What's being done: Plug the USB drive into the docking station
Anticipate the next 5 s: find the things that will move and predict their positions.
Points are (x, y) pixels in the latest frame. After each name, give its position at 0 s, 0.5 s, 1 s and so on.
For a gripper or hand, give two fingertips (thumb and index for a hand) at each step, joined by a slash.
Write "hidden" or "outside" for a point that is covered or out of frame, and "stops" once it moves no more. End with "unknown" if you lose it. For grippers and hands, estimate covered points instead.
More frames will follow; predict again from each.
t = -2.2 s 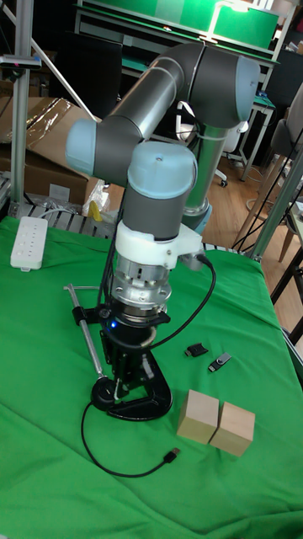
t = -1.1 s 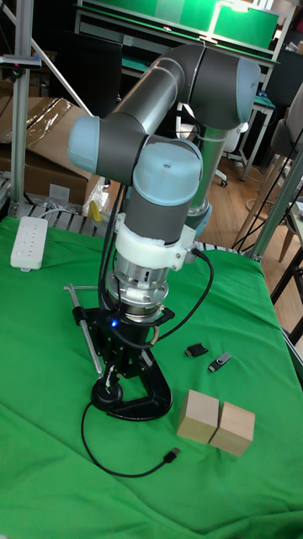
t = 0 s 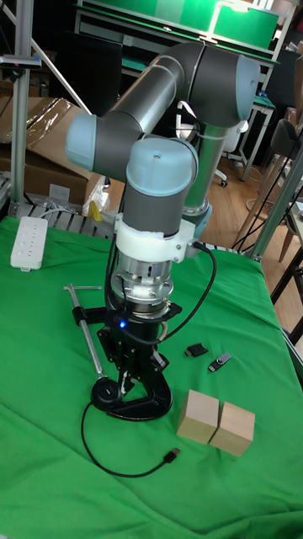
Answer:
white USB drive: (124, 387) (124, 383) (125, 378) (126, 372) (137, 377) (140, 380) (133, 377) (137, 377) (140, 378) (134, 380) (131, 383)
black two-finger gripper: (120, 388)/(126, 392) (123, 385)/(125, 387) (125, 381)/(124, 381) (128, 376)/(122, 375) (140, 382)/(133, 379) (143, 384)/(136, 380) (136, 382)/(129, 378) (139, 381)/(132, 378) (143, 382)/(136, 380) (137, 384)/(130, 383) (133, 384)/(129, 386)

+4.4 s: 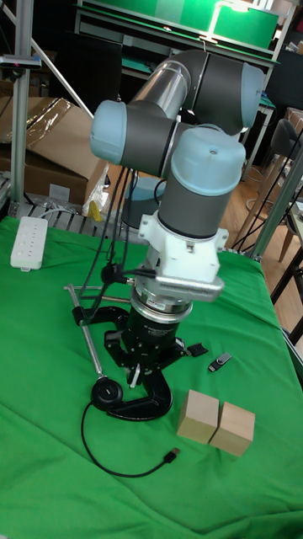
white USB drive: (135, 380) (132, 382) (128, 385) (124, 383) (119, 381) (114, 380) (109, 381) (104, 382) (101, 380) (97, 378) (94, 375)
black two-finger gripper: (138, 384)/(130, 383) (134, 384)/(129, 385) (130, 384)/(128, 388) (123, 383)/(124, 387) (116, 381)/(121, 385) (110, 381)/(116, 385) (105, 382)/(111, 385) (100, 383)/(106, 386) (97, 381)/(103, 385) (94, 378)/(100, 382) (90, 375)/(97, 378)

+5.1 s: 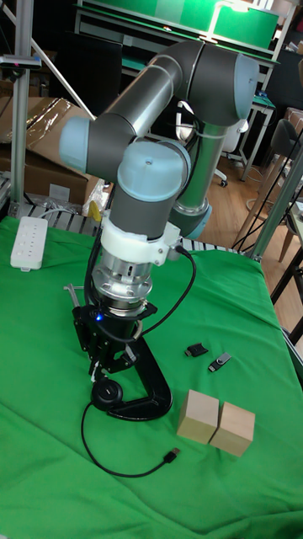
white USB drive: (94, 375) (92, 375) (94, 375) (100, 376) (105, 377) (113, 380) (117, 383) (112, 381) (107, 379) (105, 376) (107, 375)
black two-finger gripper: (90, 375)/(97, 378) (89, 375)/(95, 379) (91, 376)/(95, 379) (99, 378)/(99, 379) (107, 380)/(102, 379) (116, 384)/(109, 381) (120, 387)/(113, 384) (114, 386)/(108, 382) (109, 384)/(103, 380) (107, 380)/(101, 377) (109, 379)/(103, 376)

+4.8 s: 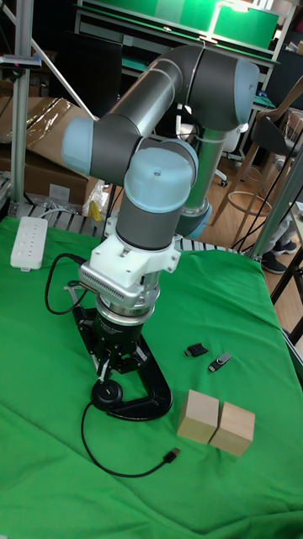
white USB drive: (103, 374) (112, 375) (122, 377) (129, 379) (142, 390) (157, 406) (165, 413) (171, 417) (176, 419) (179, 421) (161, 399)
round black USB hub: (107, 395) (107, 395) (107, 395) (107, 395) (107, 395) (107, 391) (106, 382) (105, 373) (103, 366) (102, 361) (101, 365)
black C-clamp: (123, 360) (123, 360) (123, 360) (123, 360) (123, 360) (126, 359) (134, 357) (141, 358) (144, 363) (147, 367) (147, 371)
wooden block: (198, 417) (198, 417) (198, 417) (200, 415) (203, 413) stops
black two-finger gripper: (106, 378)/(99, 375) (115, 380)/(108, 377) (125, 382)/(117, 378) (132, 385)/(124, 381) (144, 396)/(136, 393) (160, 411)/(152, 409) (168, 418)/(160, 416) (175, 422)/(166, 421) (180, 425)/(171, 423) (184, 426)/(174, 425) (164, 405)/(156, 402)
human hand: outside outside (133, 467)/(136, 444) (136, 442)/(134, 420) (134, 409)/(131, 390) (126, 399)/(129, 383) (126, 404)/(126, 385) (120, 406)/(119, 385) (104, 404)/(106, 383) (92, 402)/(96, 380) (106, 458)/(108, 432)

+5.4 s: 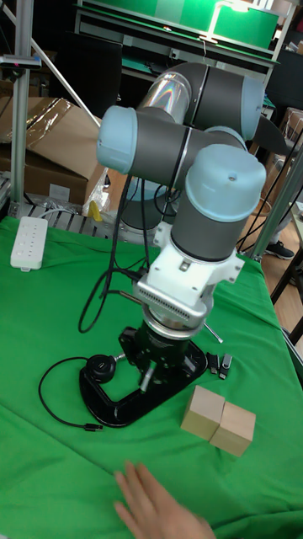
white USB drive: (146, 382) (121, 370) (106, 361) (104, 359) (102, 357) (101, 356) (100, 355) (99, 355) (99, 355) (98, 355) (94, 355)
black two-finger gripper: (149, 387)/(141, 384) (123, 375)/(116, 371) (107, 366)/(101, 362) (106, 364)/(100, 360) (105, 361)/(98, 358) (103, 359)/(97, 356) (102, 359)/(96, 356) (102, 359)/(96, 356) (101, 359)/(95, 356) (100, 359)/(94, 356) (97, 359)/(91, 355)

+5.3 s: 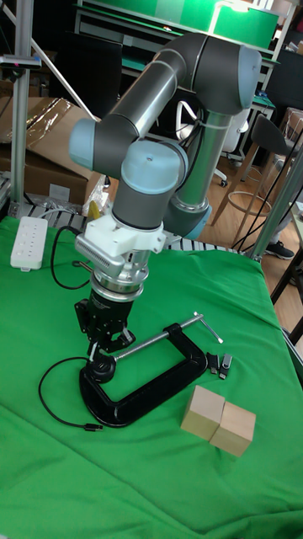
white USB drive: (92, 355) (98, 356) (100, 356) (101, 356) (100, 357) (97, 354) (96, 353) (99, 354) (101, 355) stops
black two-finger gripper: (95, 359)/(89, 355) (101, 360)/(95, 356) (102, 360)/(96, 356) (103, 360)/(97, 356) (103, 361)/(97, 357) (99, 358)/(94, 354) (99, 357)/(93, 353) (101, 358)/(95, 355) (104, 359)/(98, 356) stops

